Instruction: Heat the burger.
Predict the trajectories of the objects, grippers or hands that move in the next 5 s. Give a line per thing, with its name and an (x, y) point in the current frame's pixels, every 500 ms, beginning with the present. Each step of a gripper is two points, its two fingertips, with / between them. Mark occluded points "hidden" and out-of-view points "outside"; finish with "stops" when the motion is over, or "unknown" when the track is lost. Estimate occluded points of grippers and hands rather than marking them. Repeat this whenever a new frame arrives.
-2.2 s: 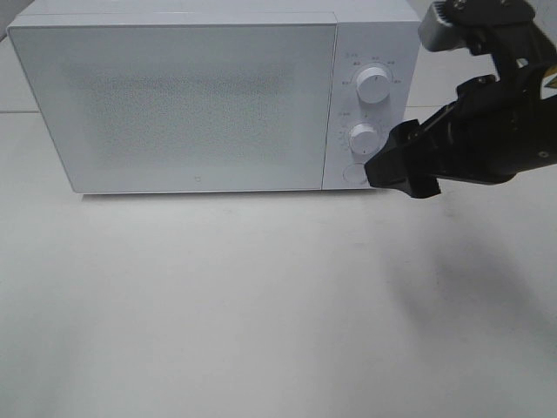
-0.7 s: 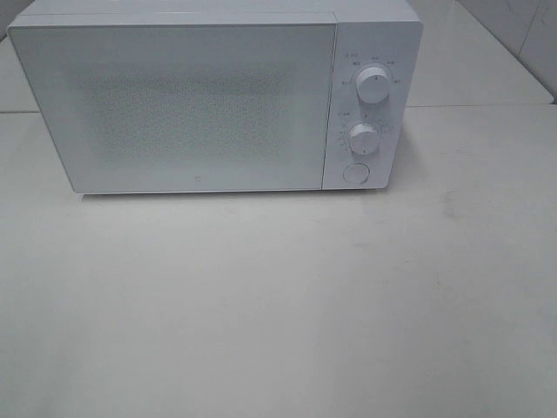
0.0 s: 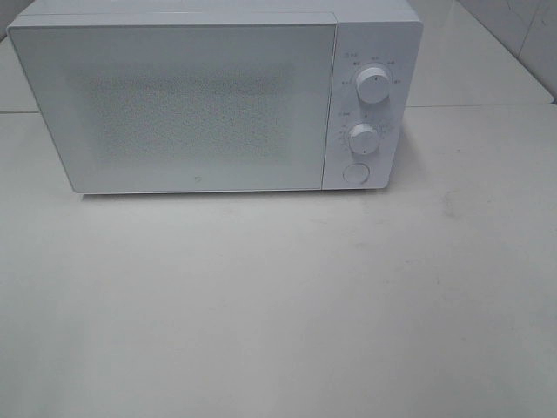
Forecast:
black robot gripper: outside outside outside outside outside (526, 124)/(555, 131) (494, 142)/(543, 152) (430, 167)/(476, 171) (386, 183)/(425, 184) (384, 182)/(408, 187) (394, 180)/(401, 188)

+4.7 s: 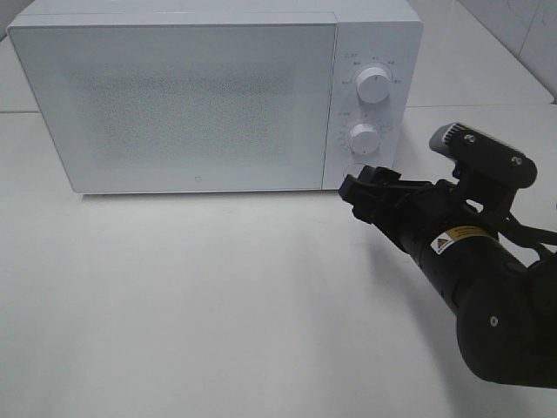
white microwave door: (181, 106) (181, 106) (181, 106) (181, 106) (181, 106) (181, 106) (181, 106) (171, 122) (157, 145) (142, 168) (118, 187)
black robot gripper: (386, 180)/(404, 188) (399, 180)/(399, 188) (390, 179)/(390, 186) (380, 177)/(380, 184) (373, 176)/(373, 182) (367, 175)/(367, 180) (361, 173)/(361, 179) (356, 171)/(356, 176) stops

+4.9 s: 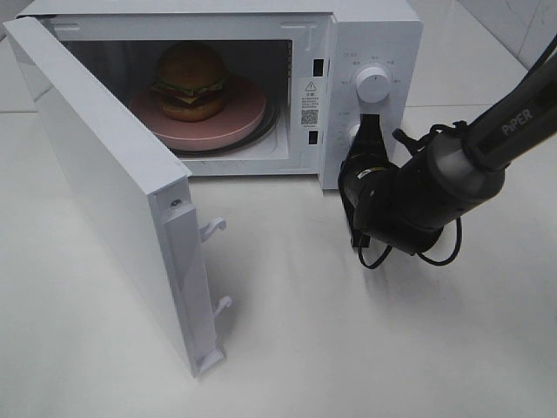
black robot gripper: (355, 168)/(355, 173) (359, 165)/(359, 171) (361, 170)/(363, 176) (357, 185)/(362, 190) (352, 200)/(361, 204) (357, 215)/(370, 215) (381, 214)/(394, 232) (383, 179)/(407, 213) (349, 154)/(371, 192) (306, 133)/(324, 174) (264, 113)/(277, 155)

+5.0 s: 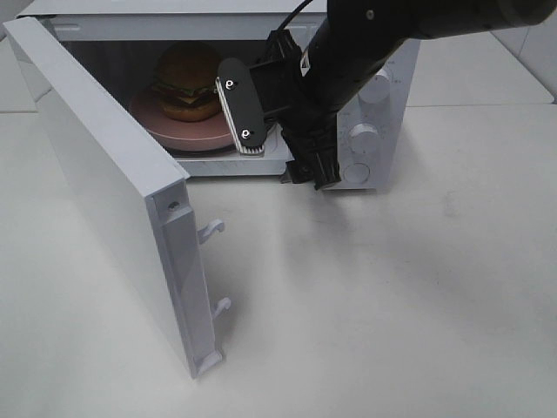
pink plate: (198, 111) (198, 111) (198, 111) (198, 111) (202, 109) (209, 107) (200, 110) (196, 115) (197, 121) (205, 133) (222, 147)
burger with lettuce and cheese: (191, 82) (191, 82) (191, 82) (191, 82) (195, 80) (205, 78) (195, 80) (188, 84) (185, 89) (187, 101) (203, 115)
black robot gripper: (264, 113)/(277, 155) (238, 113)/(247, 153) (220, 115)/(226, 153) (211, 119)/(216, 152) (213, 129)/(215, 145) (216, 132)/(218, 142) (214, 133)/(216, 143) (218, 135)/(221, 145) (228, 138)/(231, 148) (245, 150)/(250, 160) (268, 167)/(272, 176)

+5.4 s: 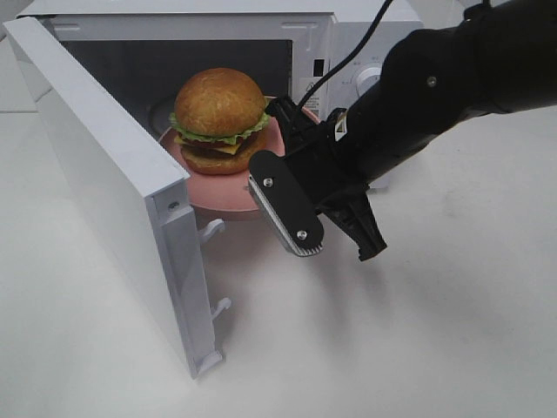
pink plate: (239, 158) (283, 173) (326, 189) (385, 200) (466, 202) hidden hidden hidden hidden hidden hidden
burger with lettuce and cheese: (219, 121) (264, 129) (310, 136) (371, 140) (458, 137) hidden hidden hidden hidden hidden hidden
black robot gripper: (292, 183)/(296, 192) (332, 215)/(338, 228) (373, 247)/(380, 263) (427, 269)/(435, 288) (504, 276)/(510, 297) outside outside outside (555, 303)/(555, 319) (555, 303)/(555, 320) (549, 311)/(552, 328)

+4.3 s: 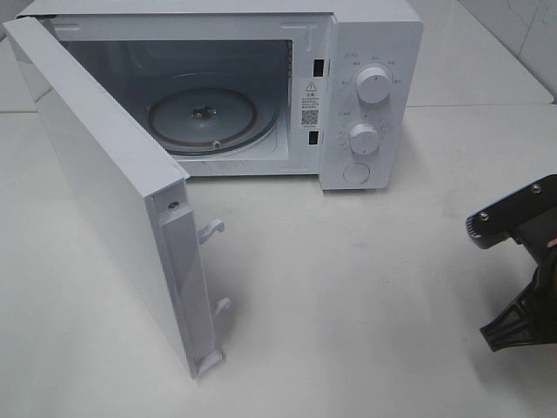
black robot gripper: (555, 300)/(555, 317) (552, 308)/(553, 325) (546, 315)/(550, 332) (538, 305)/(541, 333) (527, 292)/(536, 328) (522, 292)/(535, 329) outside outside outside outside outside

